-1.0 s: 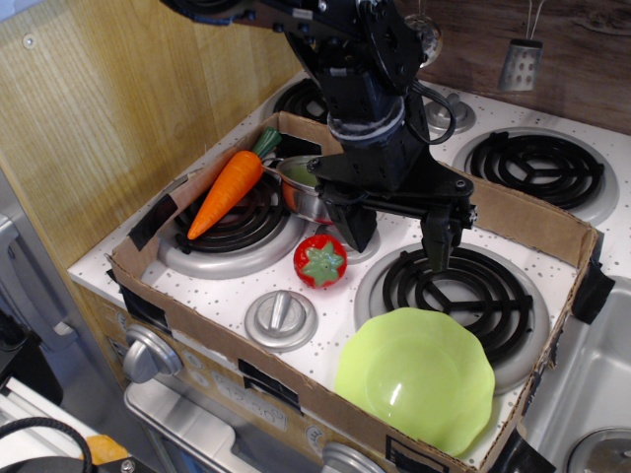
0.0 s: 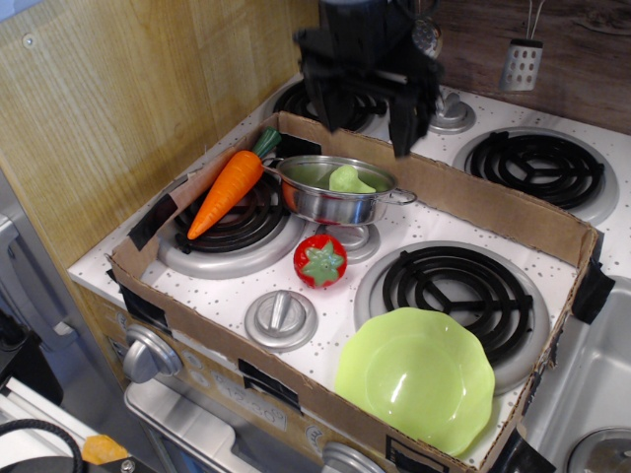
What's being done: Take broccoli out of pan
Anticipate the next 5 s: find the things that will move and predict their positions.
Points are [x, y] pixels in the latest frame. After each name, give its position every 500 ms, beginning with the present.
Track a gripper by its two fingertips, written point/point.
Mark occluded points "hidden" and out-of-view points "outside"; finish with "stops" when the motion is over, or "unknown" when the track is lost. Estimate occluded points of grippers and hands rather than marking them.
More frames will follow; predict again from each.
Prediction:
green toy broccoli: [350, 184] [350, 184] [350, 184] [350, 184] [350, 184] [347, 184] [341, 181] [308, 133] [275, 135] [299, 202] [303, 268]
black robot gripper: [332, 130]/[401, 156] [314, 123]/[376, 145] [296, 150]/[355, 169] [302, 156]/[360, 177] [306, 174]/[363, 193] [311, 186]/[364, 200] [319, 185]/[356, 196] [281, 141]/[321, 153] [244, 141]/[293, 159] [266, 214]/[323, 223] [269, 287]/[331, 288]

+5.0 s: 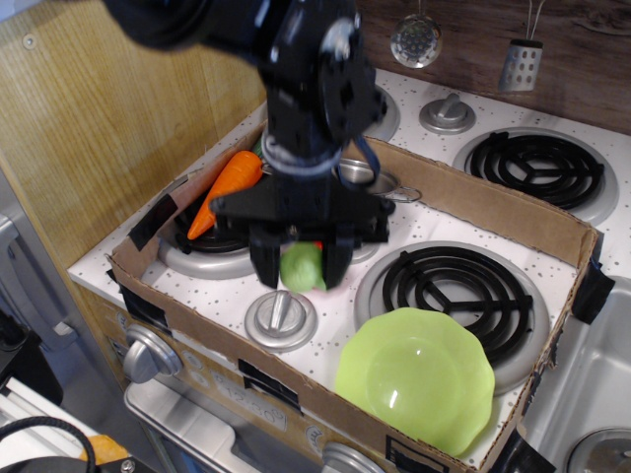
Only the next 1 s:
green toy broccoli: [303, 268] [312, 343] [312, 363]
black robot gripper: [269, 287]/[331, 288] [275, 343]/[355, 339] [260, 347]/[358, 345]

